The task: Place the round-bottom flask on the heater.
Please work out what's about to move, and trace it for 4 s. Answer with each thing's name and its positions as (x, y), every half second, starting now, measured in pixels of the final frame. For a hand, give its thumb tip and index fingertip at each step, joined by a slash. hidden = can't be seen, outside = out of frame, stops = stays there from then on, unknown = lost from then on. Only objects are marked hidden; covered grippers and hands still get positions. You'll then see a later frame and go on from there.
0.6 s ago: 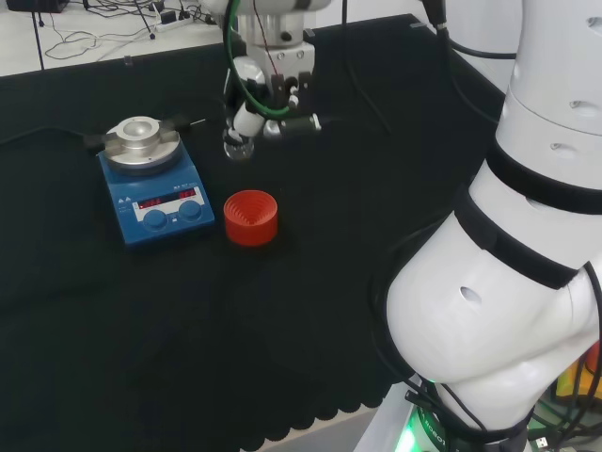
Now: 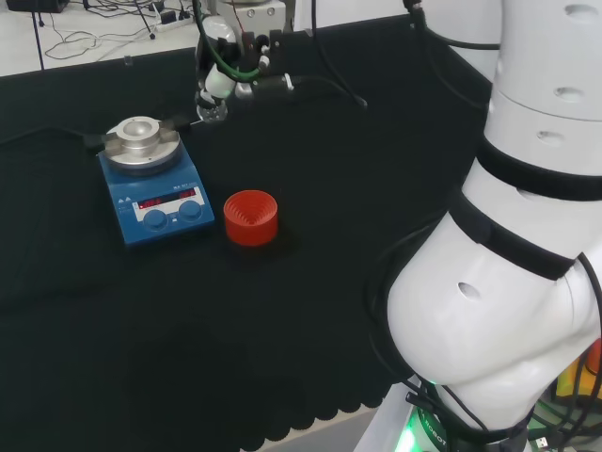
clear round-bottom flask: (212, 108) (188, 111) (163, 113) (139, 115) (132, 113) (135, 121) stops
robot hand: (206, 102)/(203, 89) (182, 103)/(179, 90) (158, 105)/(154, 92) (134, 106)/(130, 94) (127, 106)/(123, 93) (130, 112)/(125, 99) (127, 114)/(123, 91) (122, 114)/(119, 80) (117, 114)/(115, 68)

